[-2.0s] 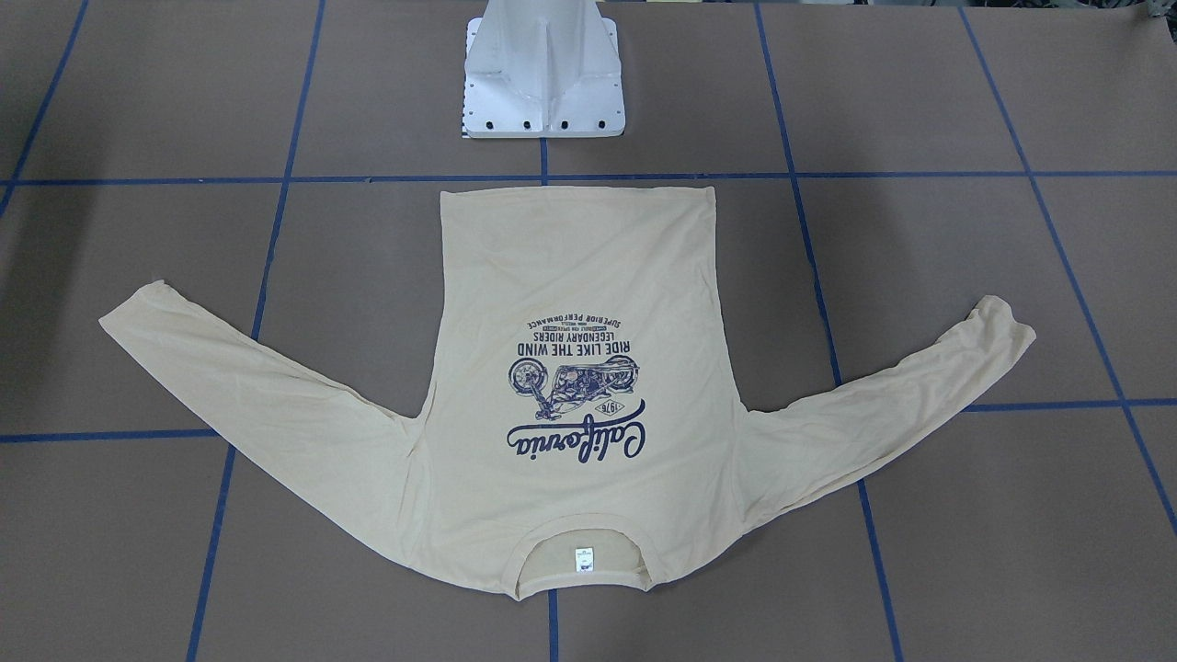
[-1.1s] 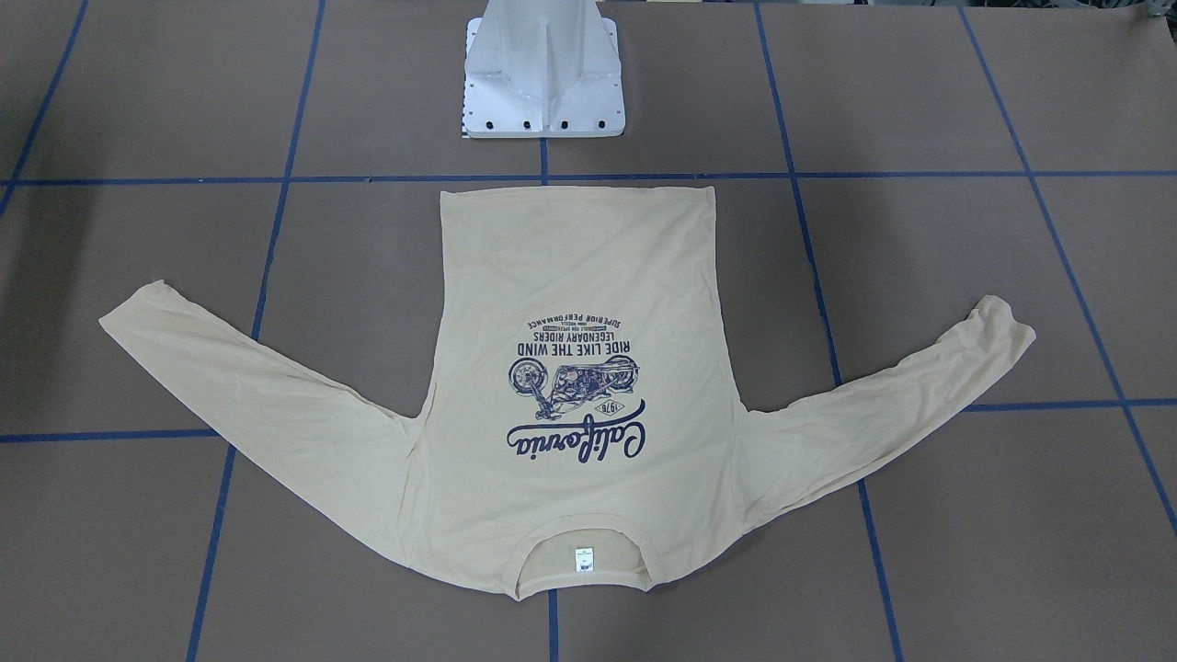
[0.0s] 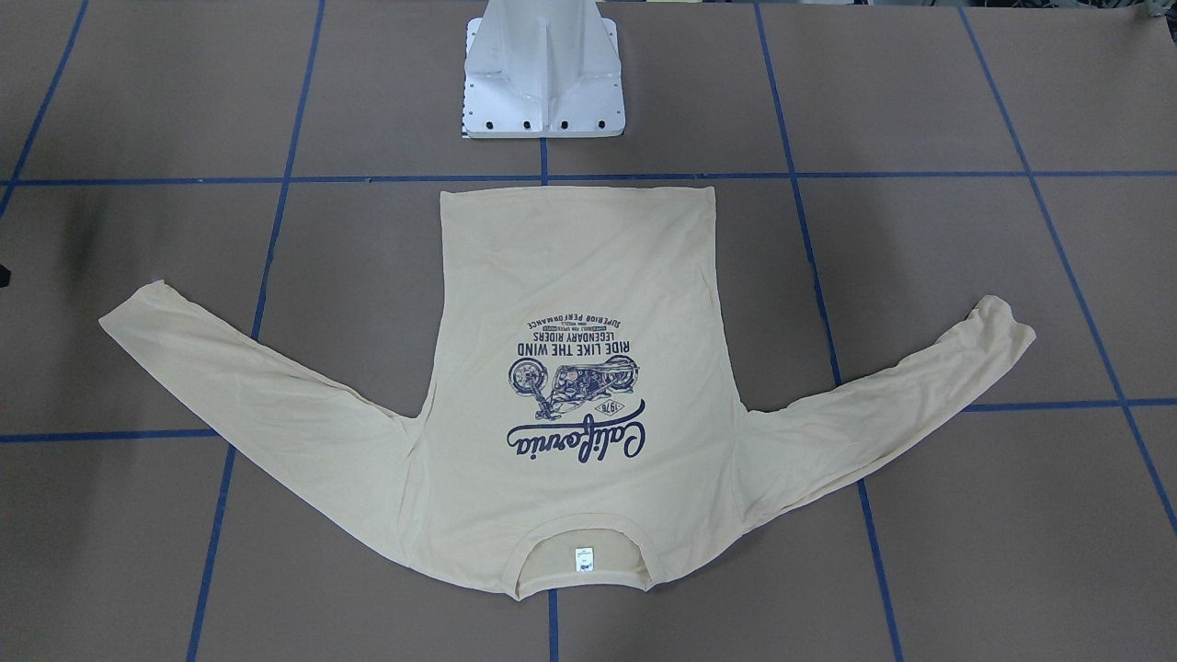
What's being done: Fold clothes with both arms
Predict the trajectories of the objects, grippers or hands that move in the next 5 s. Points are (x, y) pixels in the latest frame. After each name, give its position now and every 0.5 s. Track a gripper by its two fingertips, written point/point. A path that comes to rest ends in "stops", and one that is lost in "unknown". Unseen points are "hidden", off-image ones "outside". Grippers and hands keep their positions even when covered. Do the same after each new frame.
cream long-sleeve printed shirt: (570, 405) (570, 405) (570, 405) (570, 405) (570, 405) (571, 405) (574, 405) (577, 405) (589, 406) (605, 406) (614, 405)
robot's right gripper: (4, 283)/outside (118, 313)/(49, 329) (147, 324)/(92, 337) (137, 316)/(89, 326) (141, 316)/(99, 324) (128, 319)/(121, 321) (141, 310)/(139, 310) (190, 296)/(188, 297) (351, 321)/(349, 321) (522, 367)/(520, 367) (680, 409)/(678, 409)

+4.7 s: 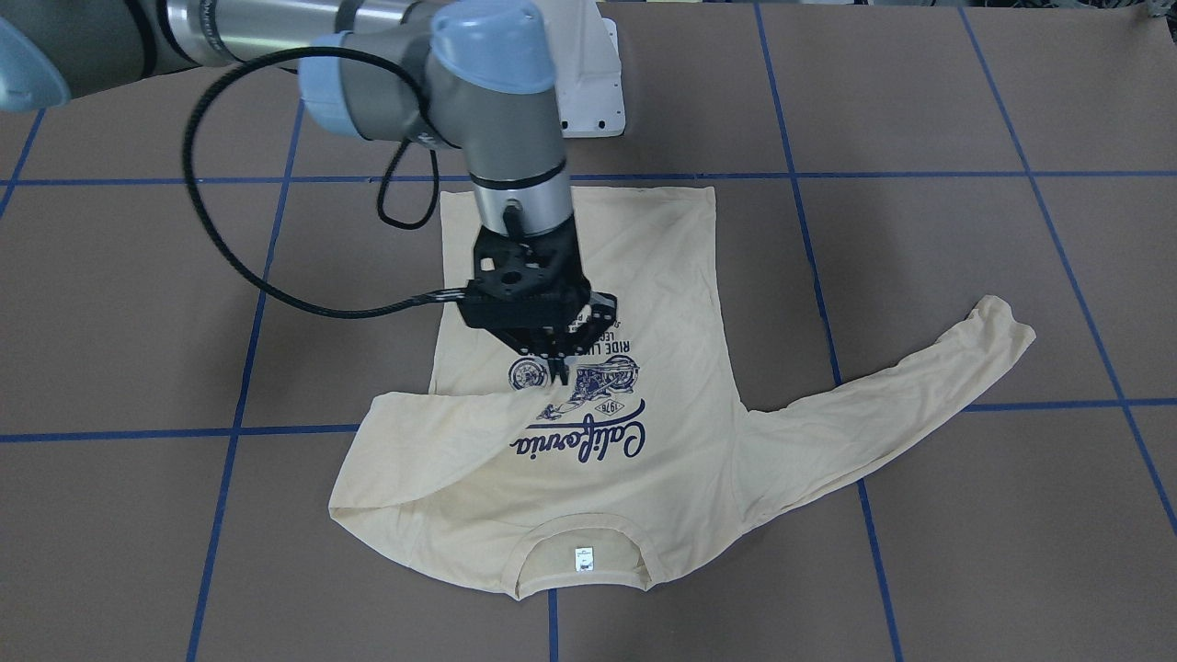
robot's left gripper: outside outside outside outside outside (1175, 305)/(1098, 278) (1155, 319)/(1082, 298) (1138, 334)/(1069, 316) (1078, 336)/(1025, 326) (1044, 337)/(1008, 329) (1041, 336)/(1007, 329)
robot's right gripper: (610, 399)/(608, 399) (719, 393)/(717, 393) (762, 378)/(747, 378) (814, 374)/(735, 369) (746, 383)/(658, 374) (511, 398)/(425, 397) (213, 342)/(122, 356) (52, 283)/outside (31, 276)/outside stops

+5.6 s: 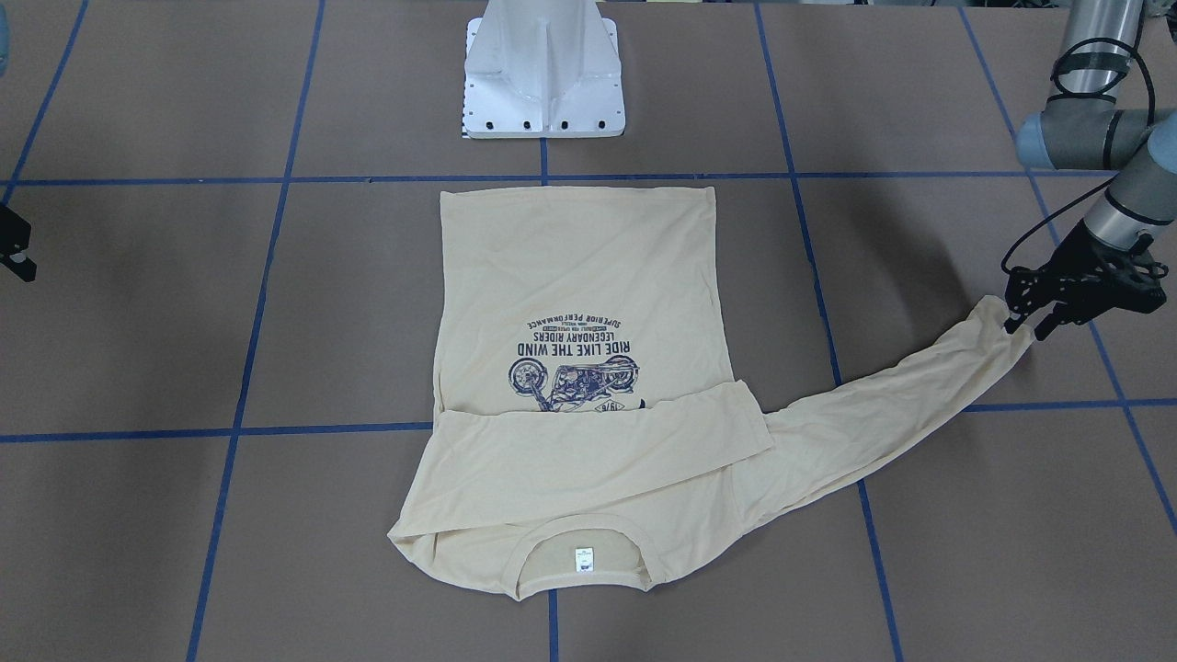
cream long-sleeve printed shirt: (620, 401) (620, 401) (620, 401) (619, 401) (617, 401) (609, 400) (599, 399) (589, 397) stops
robot's left gripper: (1039, 337)/(1010, 330) (1037, 337)/(1011, 331) (1035, 337)/(1014, 333) (1022, 335)/(1021, 335) (1011, 316)/(1011, 315) (951, 272)/(950, 272) (857, 268)/(856, 268) (677, 313)/(675, 313) (474, 359)/(473, 359) (430, 389)/(428, 390) (426, 381)/(364, 408)

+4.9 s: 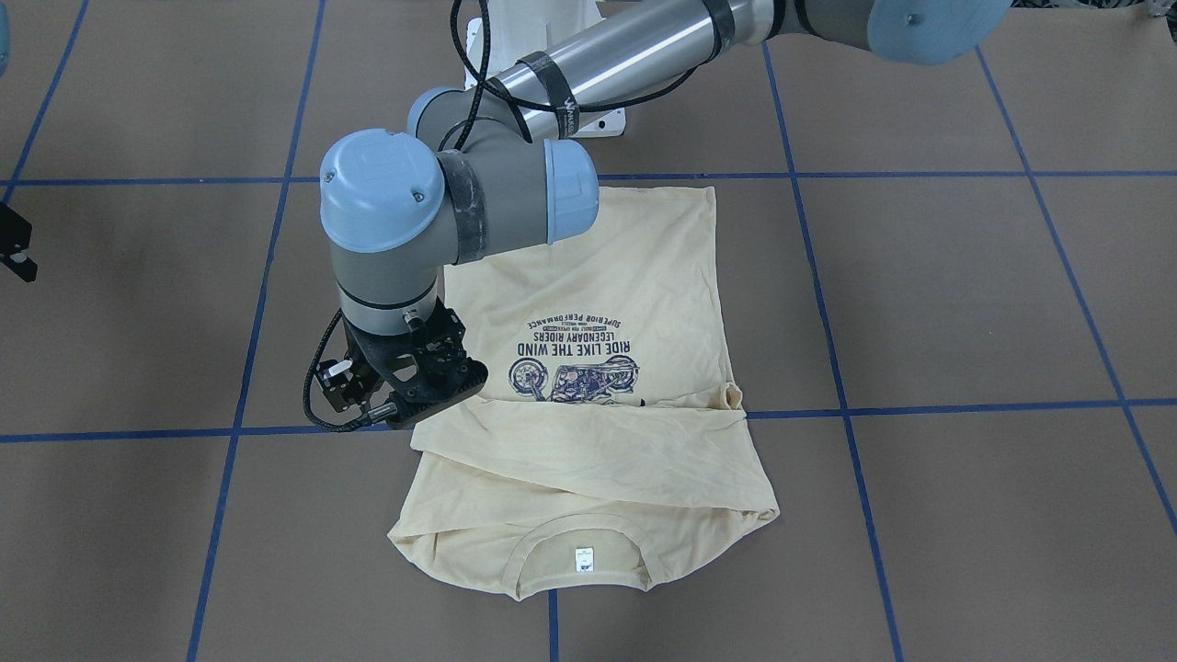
robot's left gripper: (426, 384)/(375, 407) (444, 367)/(364, 385) (581, 298)/(506, 300) (714, 229)/(645, 216) (752, 206)/(690, 191) (746, 189)/(693, 178) (735, 194)/(697, 188) (727, 198)/(703, 194) (724, 197)/(702, 194) (710, 194)/(695, 192) (714, 194)/(701, 193)
robot's right gripper: (31, 276)/outside (32, 278)/outside (136, 276)/(54, 290) (287, 223)/(217, 233) (378, 171)/(315, 177) (393, 161)/(332, 166) stops

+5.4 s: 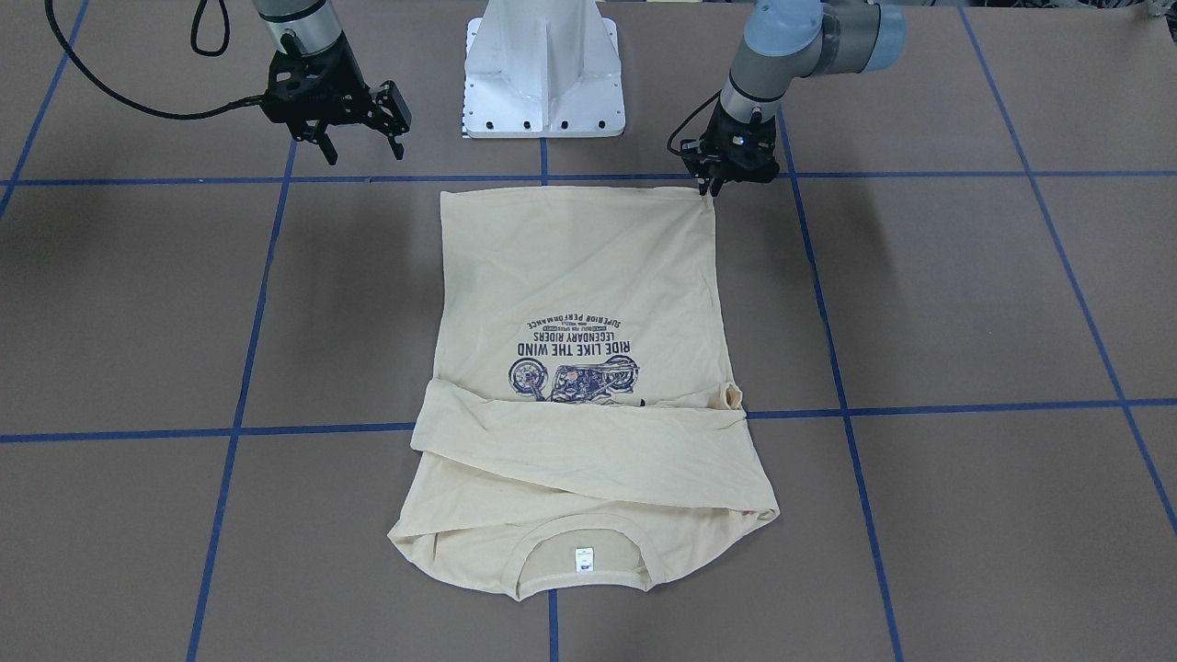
cream long-sleeve printed shirt: (581, 395) (581, 395) (581, 395) (581, 395) (581, 395) (581, 395) (581, 395) (581, 395) (581, 395) (581, 394) (579, 343)
robot's left gripper: (715, 194)/(703, 193) (711, 194)/(710, 193) (706, 190)/(705, 190) (703, 187)/(702, 187) (702, 186)/(701, 186) (701, 186)/(701, 186) (701, 184)/(700, 184) (701, 183)/(700, 183) (700, 182)/(699, 182) (699, 179)/(698, 178) (689, 113)/(689, 113)
robot's right gripper: (399, 159)/(338, 164) (400, 158)/(339, 164) (420, 162)/(361, 166) (459, 176)/(406, 176) (469, 190)/(432, 191) (463, 201)/(434, 201) (459, 205)/(433, 205) (460, 202)/(437, 202) (457, 201)/(442, 201) (449, 199)/(448, 199) (428, 137)/(427, 137)

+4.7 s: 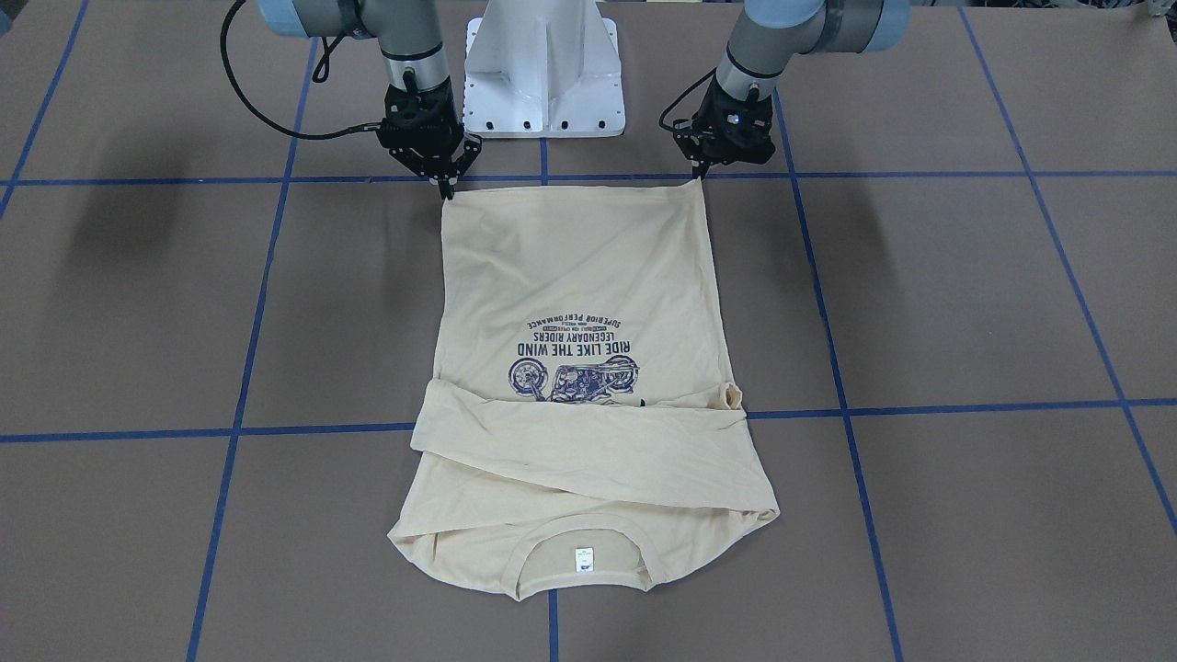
cream long-sleeve printed shirt: (581, 393) (576, 283) (574, 219) (579, 260) (582, 285) (582, 291) stops
robot's left gripper: (696, 162)/(695, 162) (686, 42)/(685, 42) outside (691, 108)/(691, 107) (721, 181)/(720, 181) (742, 261)/(741, 261) (748, 308)/(747, 308) (749, 322)/(727, 322) (771, 317)/(707, 311) (778, 308)/(713, 301) (756, 247)/(697, 240)
robot's right gripper: (444, 184)/(443, 184) (417, 71)/(416, 71) (406, 43)/(404, 43) (429, 154)/(428, 154) (442, 231)/(441, 231) (441, 293)/(440, 293) (435, 350)/(434, 350) (448, 362)/(410, 361) (459, 355)/(388, 354) (452, 350)/(381, 350) (441, 350)/(369, 352)

